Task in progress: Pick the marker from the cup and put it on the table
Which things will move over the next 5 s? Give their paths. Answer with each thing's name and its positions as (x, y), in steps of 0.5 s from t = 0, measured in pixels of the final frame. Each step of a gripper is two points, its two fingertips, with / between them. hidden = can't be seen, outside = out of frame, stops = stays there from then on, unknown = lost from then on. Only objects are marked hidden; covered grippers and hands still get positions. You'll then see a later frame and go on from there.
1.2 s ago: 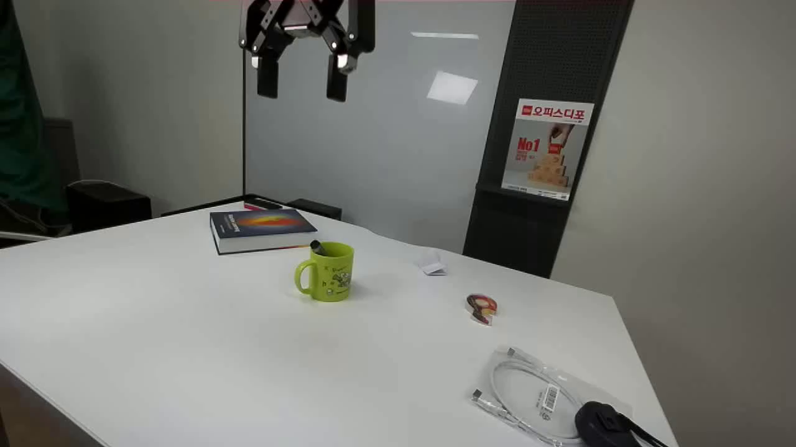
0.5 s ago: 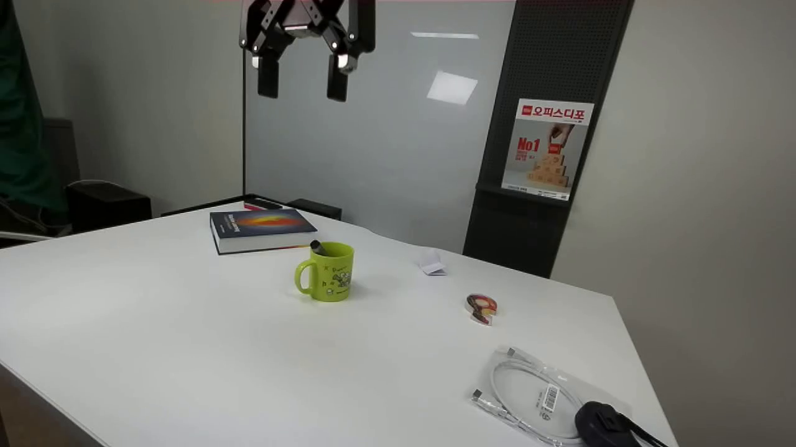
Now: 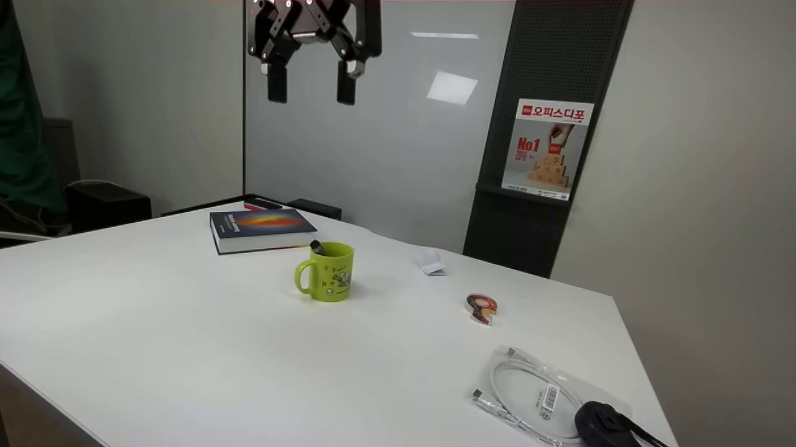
gray marker with black cap: (328, 267) (328, 267) (328, 267) (328, 267) (328, 267) (328, 267) (328, 267) (328, 267) (328, 262) (314, 232) (261, 206)
gripper: (345, 104)/(282, 103) (350, 169)/(298, 167) (336, 205)/(291, 202) (339, 218)/(296, 215) (349, 224)/(306, 224) (348, 226)/(305, 227) (344, 239)/(301, 239) (332, 248)/(308, 248) (321, 243)/(311, 243) (323, 214)/(312, 214) (251, 180)/(240, 177)

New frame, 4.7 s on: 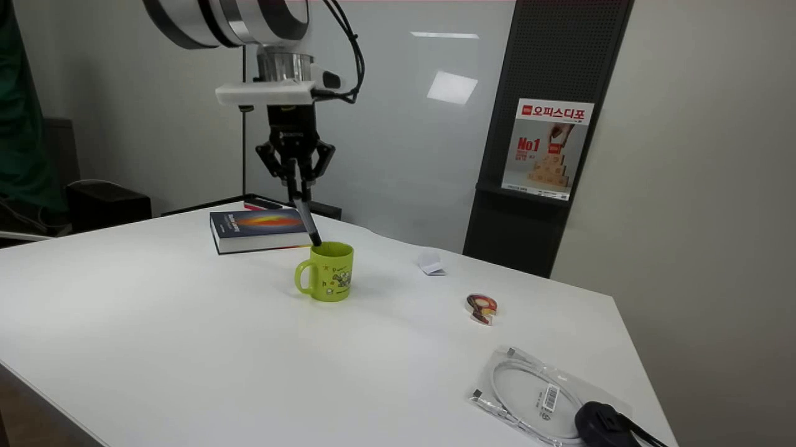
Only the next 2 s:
gray marker with black cap: (307, 219) (238, 200) (252, 231) (234, 239) (236, 241)
gripper: (308, 202)/(297, 201) (240, 176)/(229, 173) (260, 214)/(251, 208) (246, 223)/(239, 215) (248, 225)/(242, 218)

